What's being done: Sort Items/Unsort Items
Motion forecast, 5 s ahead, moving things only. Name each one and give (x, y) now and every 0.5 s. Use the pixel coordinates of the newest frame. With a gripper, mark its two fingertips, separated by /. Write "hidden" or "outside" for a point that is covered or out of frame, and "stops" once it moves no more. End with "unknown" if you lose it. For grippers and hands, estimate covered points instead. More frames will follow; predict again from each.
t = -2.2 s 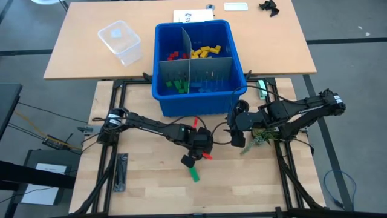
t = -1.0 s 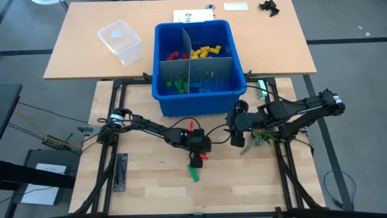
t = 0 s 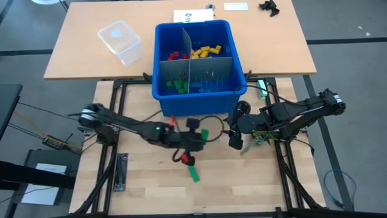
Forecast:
green arch block: (204, 137) (203, 137) (201, 136) (202, 138) (199, 125) (194, 92) (185, 79) (178, 88) stops
robot's left gripper: (205, 140)/(205, 141) (201, 135)/(201, 136) (202, 142)/(202, 143) (201, 141)/(201, 144) (181, 120)/(183, 128) (163, 118)/(167, 127) (172, 133)/(175, 141) (173, 135)/(176, 143) (176, 144)/(177, 152) (191, 154)/(189, 164) (196, 165)/(190, 173)
robot's right gripper: (222, 131)/(224, 121) (209, 129)/(211, 118) (203, 142)/(198, 130) (200, 143)/(196, 136) (196, 131)/(194, 124) (192, 89)/(194, 84) (180, 72)/(182, 68) (181, 71)/(185, 61) (203, 122)/(202, 109) (213, 154)/(210, 141) (217, 151)/(215, 137)

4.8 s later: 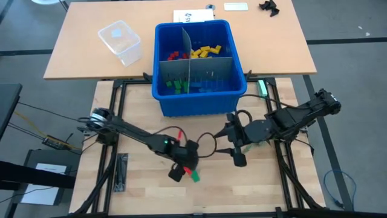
long green block: (193, 173) (193, 173) (193, 173) (194, 173) hidden hidden hidden hidden (195, 146) stops
robot's left gripper: (195, 161)/(190, 170) (195, 163)/(189, 170) (195, 168)/(188, 174) (194, 171)/(190, 175) (197, 164)/(193, 168) (199, 150)/(196, 155) (198, 150)/(195, 156) (192, 138)/(192, 145) (193, 143)/(193, 150) stops
robot's right gripper: (215, 151)/(214, 138) (217, 150)/(215, 137) (217, 149)/(215, 136) (219, 148)/(218, 135) (219, 144)/(219, 132) (236, 145)/(236, 134) (238, 146)/(239, 134) (217, 150)/(218, 138) (210, 152)/(208, 143) (201, 149)/(198, 145) (199, 148)/(198, 146)

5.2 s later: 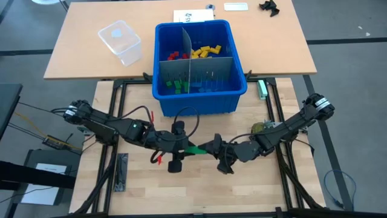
long green block: (196, 150) (194, 142) (191, 126) (188, 93) (190, 68) (180, 80) (177, 83) stops
robot's left gripper: (195, 145)/(195, 153) (193, 135)/(194, 145) (167, 113)/(171, 123) (158, 115)/(162, 124) (159, 118)/(163, 127) (160, 120)/(164, 129) (160, 120)/(164, 129) (164, 126)/(167, 135) (172, 132)/(175, 141) (155, 97)/(161, 106) (129, 58)/(138, 63)
robot's right gripper: (199, 149)/(199, 148) (199, 145)/(198, 144) (195, 129)/(196, 126) (192, 98)/(193, 95) (195, 69)/(197, 67) (182, 75)/(185, 70) (208, 106)/(210, 93) (234, 153)/(233, 143) (227, 155)/(227, 146) (219, 143)/(220, 134) (215, 128)/(216, 119)

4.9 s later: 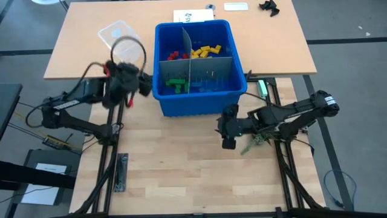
blue plastic bin: (197, 68) (197, 68) (197, 68) (197, 68) (197, 68) (197, 68) (196, 70) (195, 77) (194, 85) (193, 89) (193, 91)
short gray divider: (195, 70) (195, 70) (195, 70) (195, 70) (195, 70) (196, 71) (196, 74) (195, 82) (194, 91) (193, 95) (193, 96)
long gray divider: (187, 61) (187, 61) (187, 61) (187, 61) (187, 61) (187, 62) (187, 65) (186, 74) (185, 82) (185, 87) (185, 88)
robot's left gripper: (133, 64)/(143, 70) (128, 41)/(137, 45) (126, 40)/(134, 42) (127, 39)/(135, 42) (160, 42)/(165, 48) (172, 78)/(175, 85) (177, 98)/(179, 106) (177, 114)/(178, 121) (177, 130)/(177, 138) (173, 138)/(173, 147) (179, 101)/(181, 111)
robot's right gripper: (216, 130)/(217, 121) (215, 122)/(217, 114) (215, 123)/(217, 116) (216, 125)/(219, 118) (217, 114)/(220, 106) (218, 87)/(220, 80) (217, 111)/(218, 105) (219, 123)/(219, 117) (220, 136)/(220, 130) (218, 135)/(218, 127) (215, 107)/(215, 97)

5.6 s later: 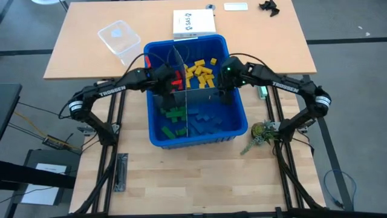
short gray divider: (193, 97) (193, 97) (192, 95) (199, 71) (207, 42) (230, 15) (239, 26) (247, 35) (255, 40) (252, 49) (255, 53)
robot's left gripper: (172, 89)/(174, 97) (176, 93)/(177, 95) (176, 88)/(177, 90) (178, 74)/(179, 77) (168, 51)/(170, 54) (167, 59)/(169, 62) (171, 62)/(173, 65) stops
robot's right gripper: (214, 95)/(214, 86) (212, 92)/(212, 89) (212, 87)/(212, 87) (213, 83)/(213, 82) (217, 62)/(217, 62) (244, 21)/(244, 21) (253, 31)/(253, 31) (253, 43)/(253, 43) (258, 48)/(258, 48) (251, 53)/(255, 52) (241, 37)/(249, 33)

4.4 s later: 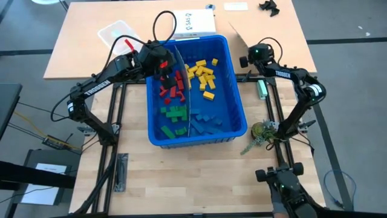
long gray divider: (186, 90) (186, 90) (186, 90) (186, 90) (186, 90) (187, 90) (187, 90) (189, 87) (198, 79) (208, 58) (237, 37)
robot's left gripper: (173, 61)/(175, 64) (173, 61)/(175, 64) (172, 60)/(174, 63) (159, 51)/(161, 54) (156, 53)/(158, 56) (157, 54)/(159, 57) stops
robot's right gripper: (252, 54)/(254, 53) (245, 39)/(252, 35) (218, 50)/(224, 43) (196, 65)/(202, 58) (187, 74)/(193, 69) (185, 80)/(191, 76) (188, 81)/(188, 80) (188, 76)/(188, 76) (187, 65)/(188, 64) (201, 42)/(202, 42) (239, 13)/(239, 13)

